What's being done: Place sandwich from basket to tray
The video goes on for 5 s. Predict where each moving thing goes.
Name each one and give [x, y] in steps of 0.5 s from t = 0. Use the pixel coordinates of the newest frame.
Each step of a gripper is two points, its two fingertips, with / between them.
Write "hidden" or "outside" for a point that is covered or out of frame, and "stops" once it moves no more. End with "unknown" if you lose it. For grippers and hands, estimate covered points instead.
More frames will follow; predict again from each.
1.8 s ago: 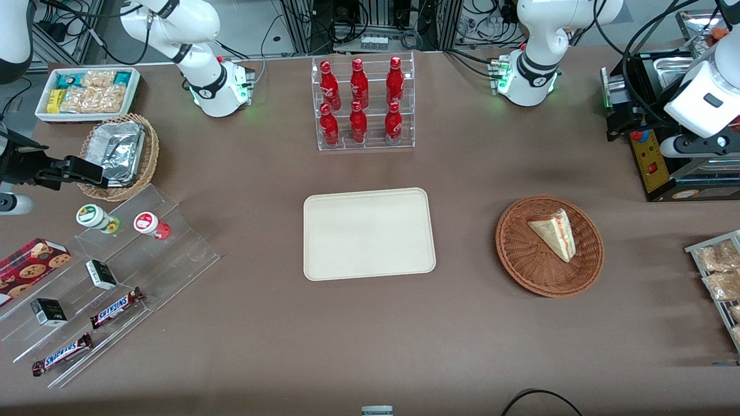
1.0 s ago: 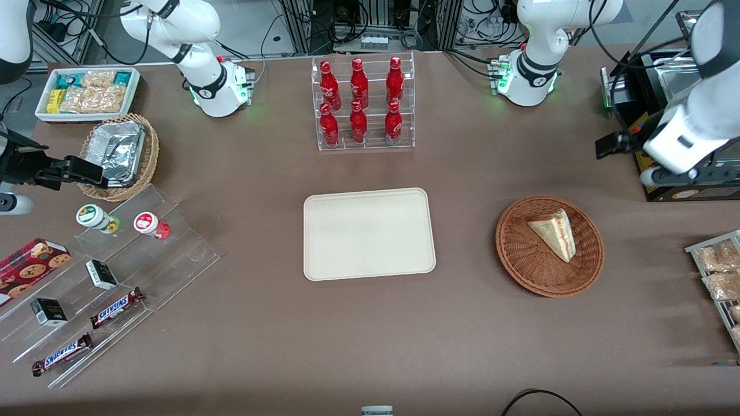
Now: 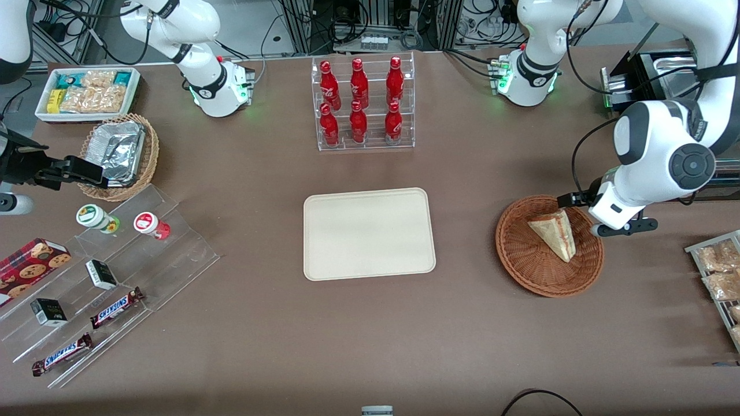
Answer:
triangular sandwich: [555, 233] [555, 233] [555, 233] [555, 233] [555, 233] [555, 233] [555, 233] [555, 233] [537, 235] [492, 235] [446, 235]
gripper: [562, 205]/[596, 199] [559, 217]/[588, 203] [560, 230]/[583, 209] [555, 232]/[577, 211] [551, 231]/[572, 210] [547, 230]/[567, 210] [550, 225]/[559, 216] [552, 222]/[557, 217] [548, 224]/[552, 220] [515, 226]/[520, 223] [455, 218]/[461, 216]

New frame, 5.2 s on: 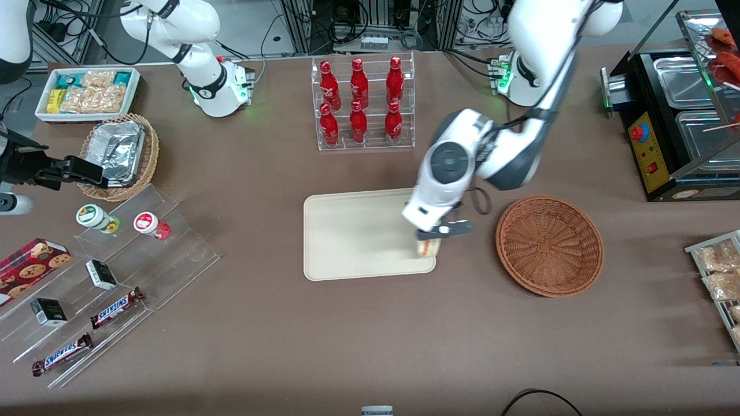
triangular sandwich: [427, 235] [389, 231] [376, 228] stops
gripper: [426, 213]/[432, 213] [386, 211]/[391, 210] [375, 211]/[381, 210] [373, 210]/[378, 209] [373, 213]/[382, 211] [362, 217]/[390, 209] [357, 204]/[389, 196] [381, 198]/[417, 197] [460, 205]/[501, 211] [559, 200]/[603, 208] [586, 185]/[631, 190]

